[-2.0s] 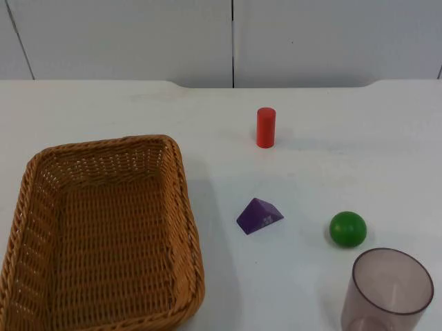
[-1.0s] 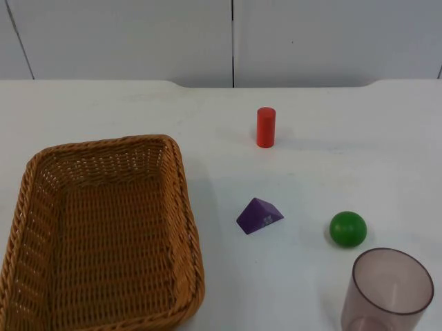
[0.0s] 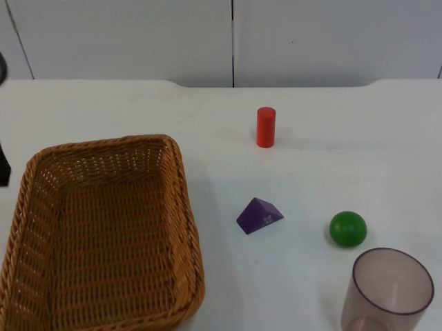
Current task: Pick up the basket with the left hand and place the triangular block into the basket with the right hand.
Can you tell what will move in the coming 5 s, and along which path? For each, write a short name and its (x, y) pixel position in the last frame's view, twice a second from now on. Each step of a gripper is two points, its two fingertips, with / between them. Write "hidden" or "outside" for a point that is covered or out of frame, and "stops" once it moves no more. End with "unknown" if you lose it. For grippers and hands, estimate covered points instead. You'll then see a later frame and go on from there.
brown wicker basket: (102, 234) (102, 234) (102, 234) (98, 234) (90, 233) (85, 204) (80, 194) (75, 197) (71, 200) (72, 202) (73, 204)
left gripper: (6, 185)/(0, 183) (46, 203)/(0, 200) (55, 239)/(0, 241) (41, 234)/(3, 236) (30, 213)/(11, 210) (18, 186)/(3, 185) outside outside outside outside outside
right gripper: outside outside outside outside outside outside outside outside (293, 145)/(281, 134) (282, 183)/(273, 160) (271, 221)/(265, 186)

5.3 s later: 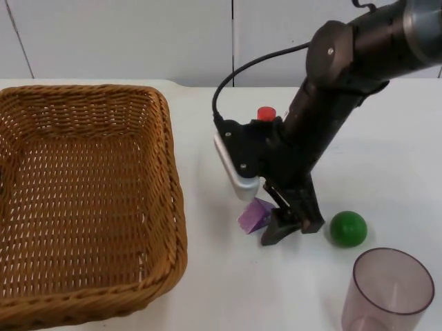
brown wicker basket: (74, 205) (74, 206) (75, 207) (74, 207) (74, 208) (73, 208) (71, 210) (70, 212) (71, 211) (72, 210) (102, 213)
purple triangular block: (259, 216) (259, 216) (259, 216) (274, 160) (293, 91) (318, 69) (289, 78) (131, 130) (123, 163) (114, 196) (142, 215)
right gripper: (264, 243)/(260, 201) (262, 241)/(258, 204) (259, 238)/(257, 206) (270, 177)/(264, 153) (284, 102)/(273, 87) (305, 77)/(290, 67) (275, 85)/(260, 76) (115, 133)/(97, 116) outside outside outside

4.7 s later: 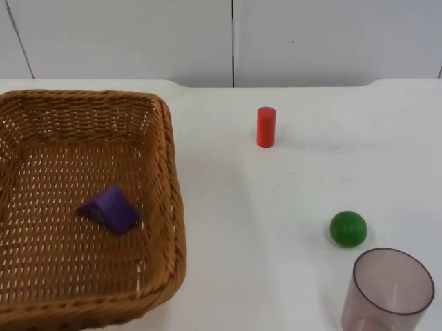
brown wicker basket: (73, 210) (121, 216) (159, 214) (165, 215) stops
purple triangular block: (110, 210) (162, 219) (196, 219) (201, 219) stops
left gripper: outside (73, 201)/(51, 197) (109, 198)/(89, 194) (91, 119)/(56, 112) (58, 21)/(3, 10) outside outside outside outside outside outside

